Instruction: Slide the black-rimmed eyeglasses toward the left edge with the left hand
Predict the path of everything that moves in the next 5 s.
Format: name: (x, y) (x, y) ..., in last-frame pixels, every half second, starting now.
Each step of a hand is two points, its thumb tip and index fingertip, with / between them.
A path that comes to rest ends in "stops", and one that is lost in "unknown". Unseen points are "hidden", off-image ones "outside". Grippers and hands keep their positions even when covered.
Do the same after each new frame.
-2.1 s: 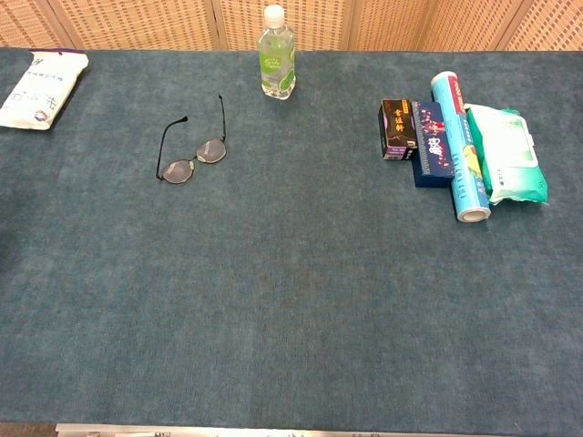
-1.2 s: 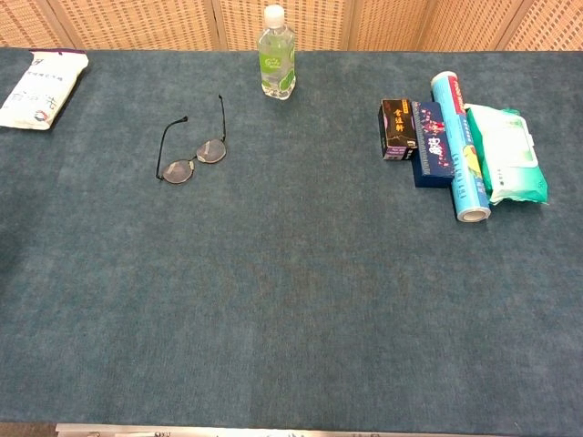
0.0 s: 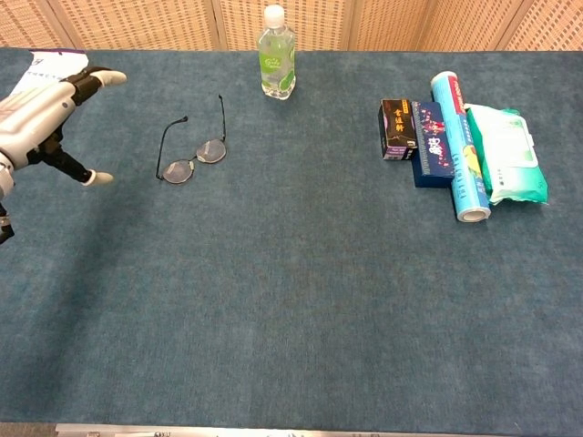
black-rimmed eyeglasses: (192, 152) (192, 152) (192, 152) (192, 152) (192, 152) (192, 152) (192, 152) (189, 154) (184, 159) stops
left robot hand: (111, 178)/(125, 77) (137, 161)/(145, 63) (157, 157)/(161, 64) (168, 151)/(168, 59) (180, 144)/(177, 54) (186, 143)/(181, 55) (174, 140)/(169, 52) (159, 139)/(151, 50) (140, 137)/(129, 46) (136, 140)/(125, 51) (148, 145)/(139, 61)

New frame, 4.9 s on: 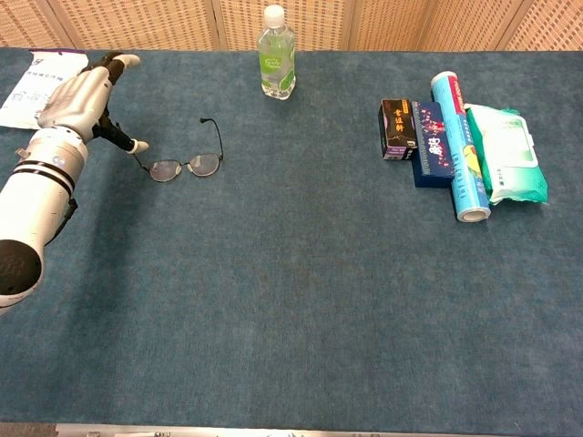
black-rimmed eyeglasses: (181, 160) (181, 160) (181, 160) (181, 160) (181, 160) (174, 161) (153, 162) (133, 164) stops
left robot hand: (147, 146)/(138, 60) (151, 143)/(142, 63) (140, 147)/(131, 65) (138, 150)/(129, 69) (142, 144)/(134, 63) (127, 141)/(115, 59) (105, 143)/(90, 60) (84, 147)/(69, 64) (88, 150)/(71, 61) (78, 156)/(61, 64) (40, 158)/(26, 63)

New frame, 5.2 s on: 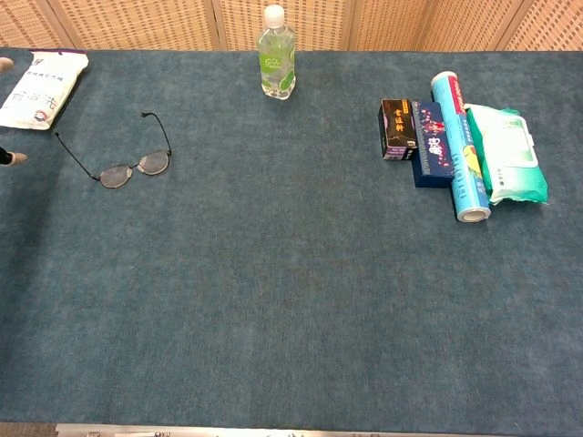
black-rimmed eyeglasses: (129, 162) (129, 162) (131, 163) (131, 165) (126, 168) (119, 173) (112, 176) (107, 179) stops
left robot hand: (25, 158)/(12, 63) (50, 134)/(39, 43) (73, 128)/(66, 41) (102, 133)/(99, 50) (121, 143)/(122, 65) (127, 153)/(130, 78) (124, 158)/(128, 85) (120, 159)/(122, 87) (110, 143)/(107, 63) (104, 121)/(97, 25) (120, 119)/(118, 13)

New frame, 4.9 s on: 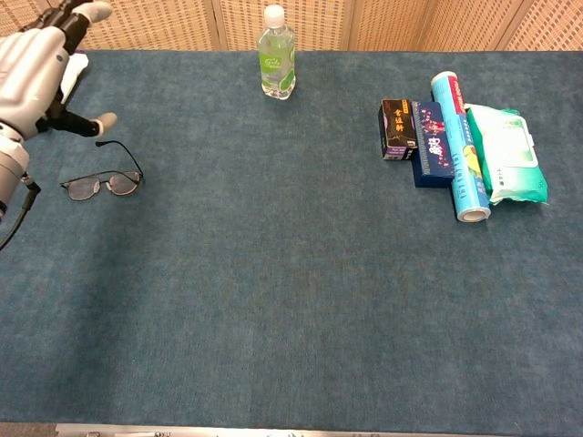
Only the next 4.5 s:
left robot hand: (114, 117)/(110, 9) (143, 124)/(147, 28) (126, 122)/(130, 38) (98, 130)/(98, 50) (82, 141)/(78, 67) (78, 155)/(75, 84) (80, 167)/(77, 99) (82, 176)/(81, 110) (84, 183)/(83, 118) (45, 149)/(39, 66)

